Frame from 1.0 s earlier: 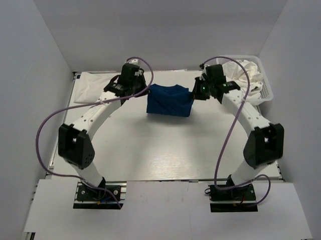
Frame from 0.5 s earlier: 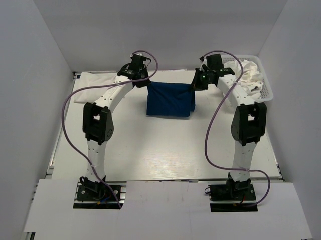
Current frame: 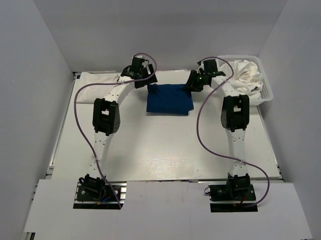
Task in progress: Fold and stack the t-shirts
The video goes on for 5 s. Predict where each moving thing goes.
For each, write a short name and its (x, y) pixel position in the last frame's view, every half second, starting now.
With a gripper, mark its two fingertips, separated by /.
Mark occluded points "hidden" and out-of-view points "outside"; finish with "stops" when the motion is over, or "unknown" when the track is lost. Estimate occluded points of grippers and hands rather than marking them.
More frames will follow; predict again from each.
robot's left gripper: (145, 85)/(157, 81) (145, 97)/(157, 93) (146, 100)/(157, 97) (146, 100)/(155, 97) (147, 101)/(154, 98) (143, 93)/(154, 90) (152, 83)/(163, 79) (152, 90)/(162, 86) (147, 86)/(159, 82) (144, 92)/(158, 88) (148, 102)/(161, 99)
robot's right gripper: (183, 88)/(189, 90) (181, 90)/(193, 92) (181, 102)/(181, 102) (177, 99)/(177, 99) (179, 101)/(188, 104) (182, 89)/(193, 91) (176, 85)/(185, 87) (176, 85)/(185, 88) (178, 83)/(187, 84) (190, 69)/(203, 69) (198, 78)/(213, 78)

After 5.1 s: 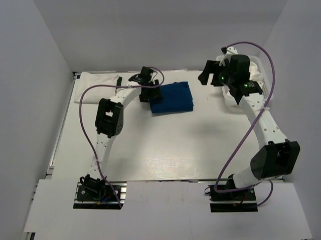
folded blue t-shirt: (171, 97) (169, 97) (146, 96) (122, 86) (117, 81) (112, 77) (110, 79) (104, 82) (99, 85) stops
robot's left gripper: (149, 102)/(161, 99) (157, 99)/(157, 99) (135, 87)/(135, 87) (113, 72)/(113, 72) (108, 69)/(108, 69) (103, 65)/(103, 65) (100, 68)/(100, 68) (85, 75)/(85, 75) (70, 79)/(85, 80) (82, 85)/(97, 80) (128, 122)/(144, 119)
robot's right gripper: (199, 77)/(214, 77) (201, 83)/(216, 83) (202, 90)/(217, 90) (202, 90)/(217, 90) (200, 94)/(214, 94) (198, 94)/(212, 94) (197, 95)/(211, 96) (197, 96)/(211, 97) (197, 97)/(211, 98) (200, 100)/(214, 102) (198, 123)/(211, 127)

